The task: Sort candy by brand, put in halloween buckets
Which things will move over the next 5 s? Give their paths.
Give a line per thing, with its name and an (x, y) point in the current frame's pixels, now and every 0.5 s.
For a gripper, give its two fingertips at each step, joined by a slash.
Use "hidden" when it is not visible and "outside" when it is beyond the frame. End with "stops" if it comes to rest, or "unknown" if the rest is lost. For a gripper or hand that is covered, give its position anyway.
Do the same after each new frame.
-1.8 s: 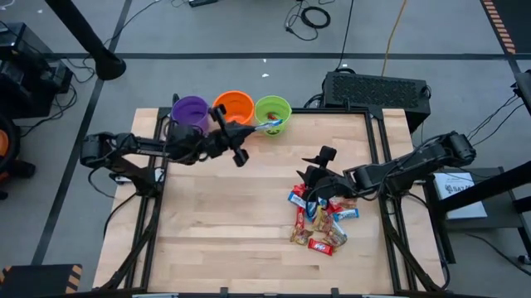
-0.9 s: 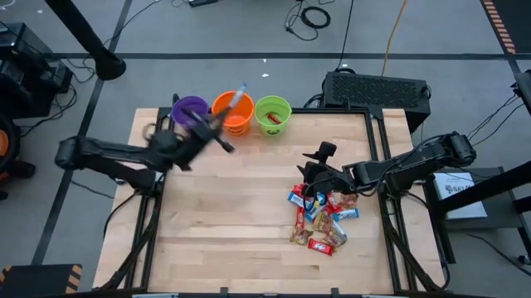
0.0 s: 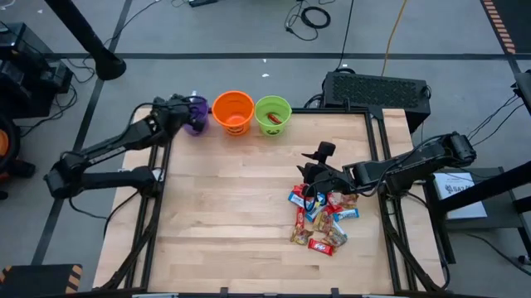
blue and white candy bar: (193, 99) hidden (192, 119) stops
brown wrapped candy: (339, 199) (339, 199) (339, 199) (339, 199) (339, 199) hidden hidden hidden (331, 183) stops
robot's left gripper: (189, 105)/(189, 105) (184, 107)/(191, 111) (231, 147)/(234, 155) (241, 171)/(242, 180) (241, 173)/(241, 183) (239, 175)/(240, 184) (241, 168)/(242, 177) stops
robot's right gripper: (298, 165)/(302, 154) (298, 165)/(302, 154) (301, 162)/(307, 152) (314, 187)/(321, 179) (325, 190)/(330, 181) (292, 195)/(297, 187) (309, 207)/(311, 202) (309, 204)/(312, 197) (308, 205)/(311, 200) (307, 205)/(307, 204) (307, 214)/(310, 201)

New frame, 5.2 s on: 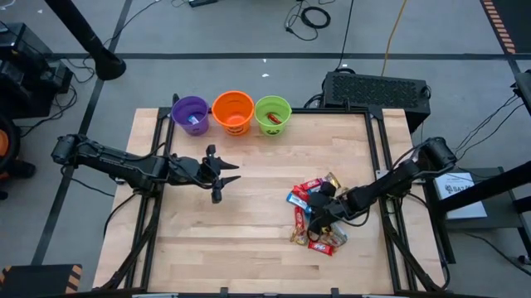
blue and white candy bar: (298, 202) (298, 201) (297, 202) (294, 199) (294, 202) (293, 203) (292, 203) (292, 201) (293, 198) (285, 193) (274, 188)
blue and white candy bar: (338, 230) (343, 239) (345, 245) stops
robot's left gripper: (239, 168)/(241, 177) (239, 167)/(241, 176) (239, 167)/(241, 176) (264, 178)/(264, 188) (284, 190)/(282, 204) (285, 200)/(283, 207) (283, 204)/(283, 204) (283, 206)/(283, 207) (283, 206)/(283, 206) (285, 190)/(285, 190) (262, 180)/(262, 180)

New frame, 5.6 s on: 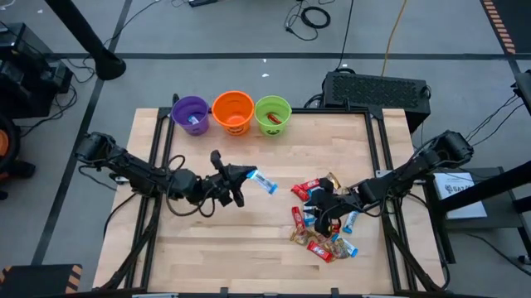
blue and white candy bar: (262, 181) (233, 127) (187, 94) hidden hidden hidden (195, 118) stops
brown wrapped candy: (331, 182) (331, 182) (331, 182) (331, 182) (331, 182) (331, 182) hidden hidden (330, 181) (325, 182) (318, 184)
robot's left gripper: (256, 168)/(256, 168) (220, 117)/(220, 117) (177, 90)/(177, 90) (182, 103)/(183, 104) (182, 99)/(188, 104) (218, 143)/(222, 148) (236, 166)/(237, 172) (235, 169)/(236, 176) (236, 167)/(237, 173) stops
robot's right gripper: (304, 211)/(305, 206) (304, 211)/(304, 206) (305, 210)/(305, 205) (304, 209)/(305, 204) (305, 206)/(306, 201) (321, 182)/(322, 177) (319, 187)/(322, 180) (326, 190)/(330, 182) (329, 188)/(329, 187) (311, 181)/(311, 181) (309, 178)/(309, 178)

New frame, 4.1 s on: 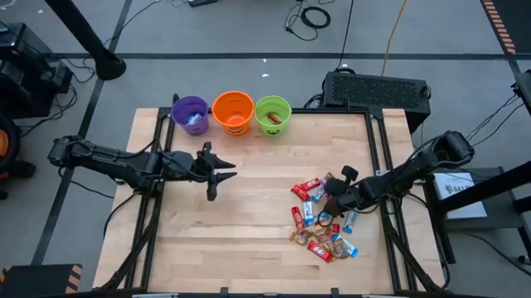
brown wrapped candy: (330, 181) (324, 183) (317, 184) (309, 184) (296, 178) (283, 172) (281, 175) (281, 176) (276, 163) (270, 149) (264, 136)
robot's left gripper: (236, 166)/(237, 173) (236, 166)/(237, 173) (239, 165)/(240, 172) (254, 171)/(255, 177) (256, 168)/(257, 176) (260, 165)/(261, 178) (278, 175)/(277, 189) (279, 176)/(279, 184) (279, 178)/(279, 180) (276, 168)/(276, 169) (256, 141)/(256, 143)
robot's right gripper: (327, 187)/(328, 187) (307, 178)/(307, 178) (311, 176)/(311, 176) (317, 180)/(317, 180) (299, 158)/(299, 158) (291, 172)/(291, 172) (289, 176)/(289, 176) (289, 176)/(289, 176) (290, 176)/(290, 176) (297, 179)/(299, 168) (301, 180)/(303, 168)

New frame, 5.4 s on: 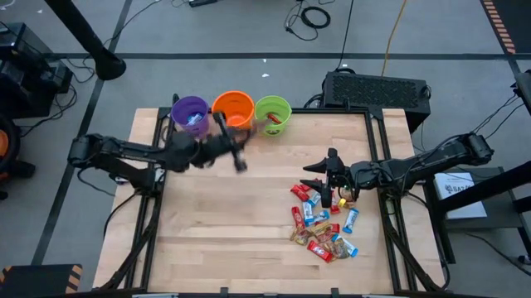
brown wrapped candy: (260, 127) (239, 93) (239, 115) stops
red candy bar: (300, 193) (300, 193) (300, 193) (300, 193) (300, 193) (300, 192) (300, 192) (296, 185) (291, 171) stops
robot's left gripper: (257, 125)/(258, 126) (230, 88)/(231, 89) (229, 98)/(235, 104) (247, 141)/(250, 153) (257, 176)/(256, 189) (261, 178)/(261, 190) (261, 178)/(261, 190) (261, 178)/(261, 190) (257, 180)/(257, 192) stops
robot's right gripper: (301, 181)/(303, 169) (301, 178)/(303, 166) (300, 176)/(303, 164) (305, 181)/(309, 170) (308, 194)/(310, 183) (306, 198)/(307, 188) (306, 198)/(307, 194) (304, 195)/(304, 195) (299, 174)/(299, 174) (303, 169)/(303, 169) (303, 168)/(303, 168)

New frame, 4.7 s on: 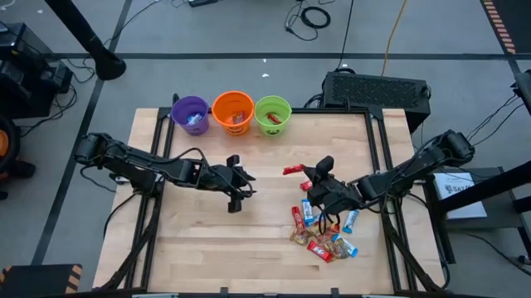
red candy bar: (294, 169) (293, 172) (285, 156) (281, 124) (280, 99) (278, 99) (277, 104) (277, 106) (275, 111) (270, 120) (270, 122)
robot's left gripper: (255, 180)/(256, 191) (255, 179)/(256, 191) (256, 179)/(257, 190) (256, 173)/(256, 185) (258, 156)/(260, 167) (259, 151)/(262, 163) stops
robot's right gripper: (303, 168)/(303, 168) (301, 168)/(301, 168) (293, 161)/(293, 161) (291, 115)/(291, 115) (288, 91)/(288, 91) (286, 99)/(286, 99) (285, 101)/(285, 101) (285, 105)/(285, 105) (285, 108)/(286, 106) (280, 106)/(284, 97) (297, 152)/(299, 141)

